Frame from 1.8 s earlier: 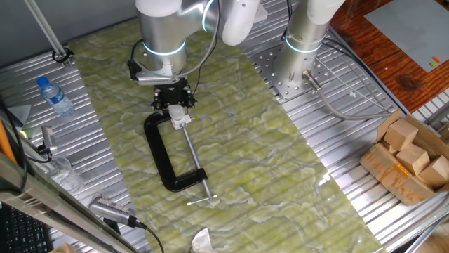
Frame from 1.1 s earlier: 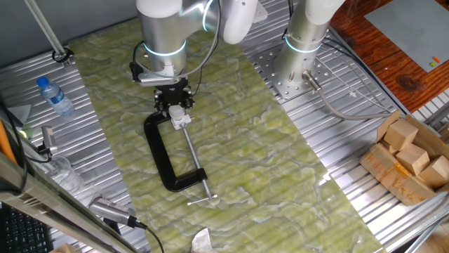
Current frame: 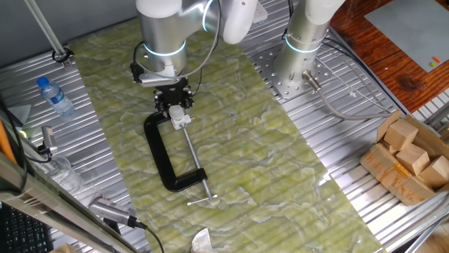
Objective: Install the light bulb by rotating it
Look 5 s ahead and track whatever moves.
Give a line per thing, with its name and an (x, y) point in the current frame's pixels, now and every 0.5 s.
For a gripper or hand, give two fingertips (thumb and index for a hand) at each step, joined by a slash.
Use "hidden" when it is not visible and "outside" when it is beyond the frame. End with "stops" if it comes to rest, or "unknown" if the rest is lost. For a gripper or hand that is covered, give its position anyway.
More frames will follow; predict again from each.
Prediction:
small beige block: hidden hidden hidden hidden (414, 30) (401, 33) stops
black robot gripper: (168, 115)/(185, 112) (167, 114)/(185, 112) (167, 114)/(184, 113) (167, 112)/(183, 114) (168, 111)/(183, 116) (169, 110)/(182, 117) (171, 109)/(181, 117) (174, 108)/(179, 118) (175, 108)/(179, 118) (174, 108)/(182, 120) (170, 108)/(185, 119)

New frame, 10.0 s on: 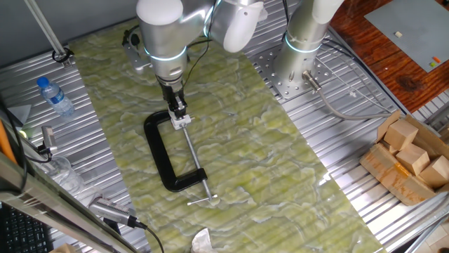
black robot gripper: (174, 108)/(180, 118) (173, 107)/(181, 119) (173, 106)/(183, 121) (169, 107)/(186, 118) (165, 107)/(189, 113) (162, 109)/(190, 110) (162, 112)/(190, 109) (163, 114)/(190, 109) (164, 115)/(189, 109) (167, 115)/(187, 111) (168, 115)/(186, 112)
human hand: outside outside (435, 66)/(430, 60) (433, 68)/(429, 62) (432, 70)/(428, 65) (431, 72)/(427, 67) (432, 76)/(428, 71) (433, 79)/(429, 73) (433, 79)/(429, 74) outside outside

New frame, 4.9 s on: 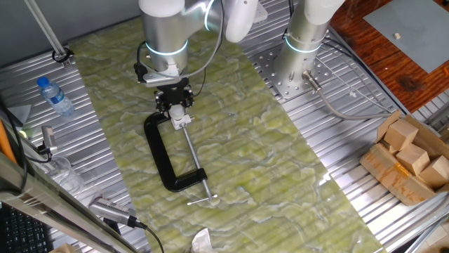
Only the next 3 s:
black C-clamp: (175, 155) (175, 155) (175, 155) (175, 155) (171, 155) (167, 155) (166, 155)

